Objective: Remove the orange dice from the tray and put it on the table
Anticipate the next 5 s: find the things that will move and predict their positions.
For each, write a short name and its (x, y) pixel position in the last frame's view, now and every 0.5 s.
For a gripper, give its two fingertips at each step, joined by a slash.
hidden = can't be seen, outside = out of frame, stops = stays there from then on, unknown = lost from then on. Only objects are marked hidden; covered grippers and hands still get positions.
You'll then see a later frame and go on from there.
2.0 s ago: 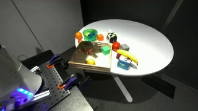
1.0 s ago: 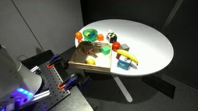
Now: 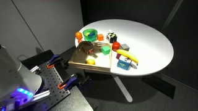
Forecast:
gripper: outside outside (87, 0)/outside (92, 10)/(83, 8) (93, 16)/(84, 13) (93, 17)/(84, 14) (94, 28)/(86, 24) (94, 36)/(86, 32) (92, 41)/(85, 37) (90, 43)/(83, 40) (89, 46)/(82, 43)

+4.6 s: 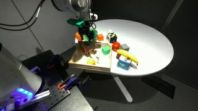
orange multicoloured soft dice: (87, 48) (87, 48) (87, 48) (88, 49) (90, 49) (92, 44) (95, 38) (97, 33) (101, 29) (105, 29) (109, 29)
gripper: (90, 44)/(83, 41) (89, 46)/(82, 43) (90, 46)/(83, 43) (91, 48)/(84, 45) (92, 48)/(88, 46) (93, 45)/(90, 43) (96, 37)/(93, 36) (98, 31)/(95, 30) (102, 28)/(99, 27) (107, 26)/(104, 25) (111, 26)/(108, 26)

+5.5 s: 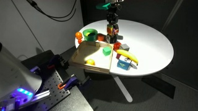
orange multicoloured soft dice: (113, 30) (113, 33) (113, 36) (113, 39) stops
gripper: (114, 28)/(111, 27) (115, 30)/(111, 29) (115, 30)/(109, 28) (114, 29)/(108, 27) (110, 27)/(104, 25) (108, 24)/(100, 22) (103, 23)/(96, 21) (98, 24)/(91, 21) (93, 23)/(86, 20) (90, 20)/(83, 17) (87, 16)/(80, 13)

